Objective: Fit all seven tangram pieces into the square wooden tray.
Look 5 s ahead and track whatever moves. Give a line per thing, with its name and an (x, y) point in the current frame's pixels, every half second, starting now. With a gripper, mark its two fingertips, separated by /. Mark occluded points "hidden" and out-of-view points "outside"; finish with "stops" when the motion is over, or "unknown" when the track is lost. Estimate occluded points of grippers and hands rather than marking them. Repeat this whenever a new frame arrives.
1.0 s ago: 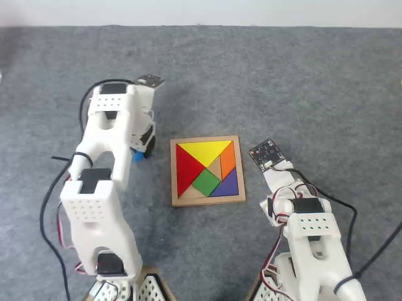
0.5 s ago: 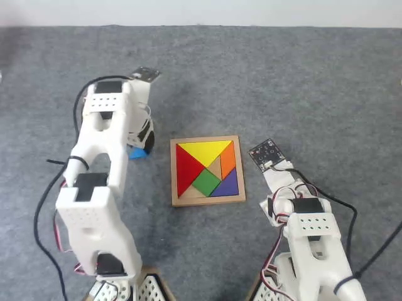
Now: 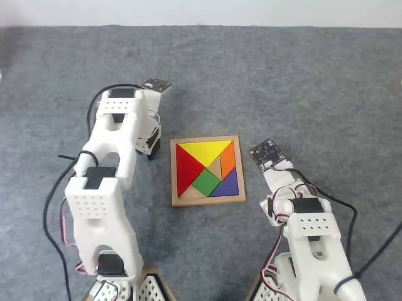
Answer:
small blue triangle piece: hidden (136, 129) (138, 129) (138, 132) (137, 139) (124, 168) (120, 179) (121, 182) (124, 181) (128, 175) hidden
left gripper: (133, 152)/(150, 159) (129, 136)/(151, 141) (130, 130)/(159, 130) (129, 128)/(150, 127) (130, 131)/(141, 131) (122, 154)/(130, 157) (113, 171)/(131, 178) (112, 178)/(135, 186) (115, 179)/(135, 186) (120, 171)/(139, 177) (155, 172)/(168, 185)

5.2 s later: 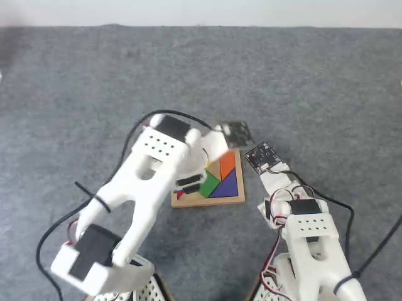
left gripper: (177, 176)/(187, 193) (181, 180)/(190, 196) (184, 185)/(192, 200) (185, 186)/(192, 200) (182, 181)/(187, 195) (178, 157)/(196, 168) (124, 152)/(151, 146) (123, 165)/(152, 157) (127, 186)/(154, 184) (128, 190)/(154, 189) (128, 190)/(154, 189)
right gripper: (276, 196)/(269, 199) (276, 196)/(269, 200) (276, 196)/(269, 200) (276, 196)/(269, 200) (276, 196)/(269, 199) (284, 192)/(278, 195) (293, 193)/(285, 195) (301, 199)/(294, 201) stops

